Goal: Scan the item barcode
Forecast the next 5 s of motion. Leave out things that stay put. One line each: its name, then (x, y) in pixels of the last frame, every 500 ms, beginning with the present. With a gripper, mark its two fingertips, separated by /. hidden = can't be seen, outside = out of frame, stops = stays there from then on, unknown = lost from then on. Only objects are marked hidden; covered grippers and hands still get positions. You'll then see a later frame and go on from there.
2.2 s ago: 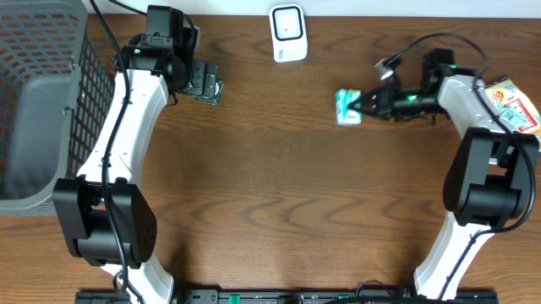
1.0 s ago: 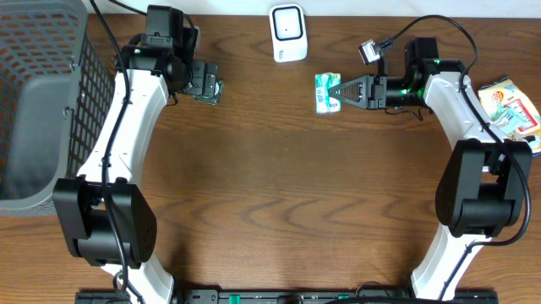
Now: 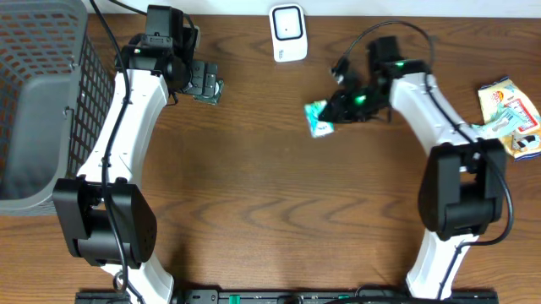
teal and white tissue pack: (319, 119) (338, 122) hidden hidden hidden hidden hidden (493, 111) hidden hidden hidden
robot's left gripper: (168, 74)/(208, 82) (168, 74)/(208, 82) (168, 74)/(208, 82) (168, 74)/(208, 82) (168, 74)/(208, 82) (168, 74)/(208, 82) (168, 74)/(208, 82) (168, 74)/(208, 82) (168, 74)/(208, 82) (168, 74)/(208, 82) (184, 71)/(222, 79)
robot's right gripper: (323, 119)/(323, 119) (353, 99)/(353, 99) (332, 56)/(332, 56) outside (293, 15)/(293, 15) (315, 11)/(315, 11) (460, 61)/(460, 61) (494, 93)/(522, 104) (450, 78)/(481, 91) (395, 36)/(436, 46) (371, 53)/(409, 60)

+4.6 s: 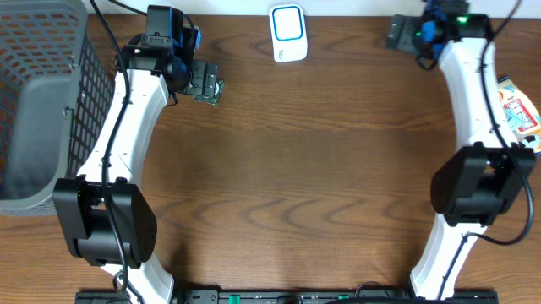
small dark green box with round white label: (209, 91) hidden hidden hidden (212, 97) (258, 111) (300, 133) stops
robot's left gripper: (168, 74)/(208, 82) (186, 71)/(224, 79) (190, 85)/(224, 93) (195, 84)/(228, 94) (200, 90)/(222, 95) (247, 103)/(268, 107) (291, 119)/(318, 132) (201, 87)/(239, 91) (163, 94)/(202, 92) stops
robot's right gripper: (387, 38)/(427, 47) (371, 53)/(409, 60) (371, 53)/(409, 60) (371, 53)/(409, 60) (371, 53)/(409, 60) (371, 53)/(409, 60) (371, 53)/(409, 60) (371, 53)/(409, 60) (357, 51)/(393, 62) (312, 89)/(343, 86) (279, 130)/(303, 106)

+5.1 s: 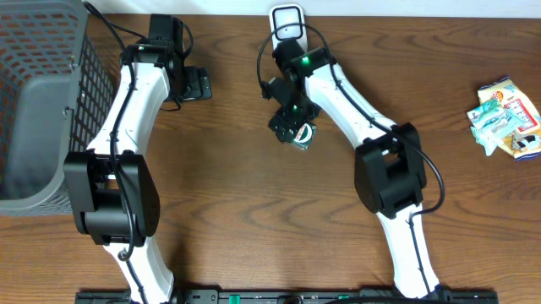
small dark green box with round white label: (300, 133) (300, 134) (299, 133) (298, 127) hidden hidden hidden hidden (474, 79) (467, 89) hidden
robot's right gripper: (283, 140)/(306, 115) (290, 145)/(308, 123) (295, 142)/(308, 128) (282, 100)/(297, 91) (272, 9)/(290, 1) (268, 2)/outside (274, 5)/outside (377, 9)/(398, 8) (461, 66)/(484, 70) (450, 74)/(489, 83) (453, 59)/(500, 73)

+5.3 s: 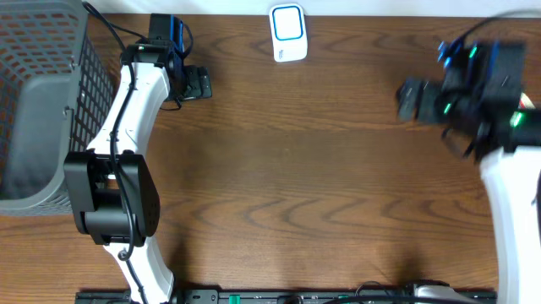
robot's left gripper: (163, 94)/(202, 90) (163, 95)/(202, 90) (163, 94)/(202, 90) (163, 94)/(202, 90) (163, 94)/(202, 90) (163, 94)/(202, 90) (163, 94)/(202, 90) (163, 94)/(202, 90) (163, 94)/(202, 90) (151, 92)/(191, 92) (160, 108)/(200, 107)
robot's right gripper: (395, 99)/(441, 104) (369, 163)/(410, 165) (367, 174)/(408, 175) (373, 181)/(415, 178) (383, 171)/(427, 168) (388, 172)/(433, 171) stops

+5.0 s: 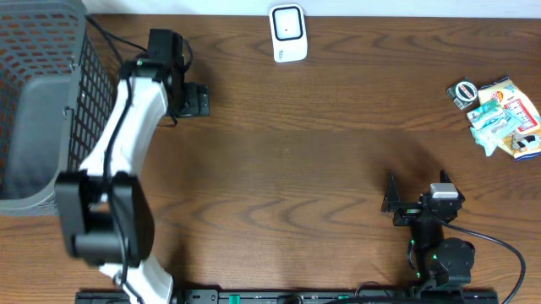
robot's left gripper: (161, 107)/(201, 107) (162, 139)/(204, 139) (158, 182)/(202, 184) (164, 179)/(206, 185) (162, 179)/(204, 186) (151, 171)/(195, 176) (148, 171)/(193, 174) (146, 171)/(191, 174) stops

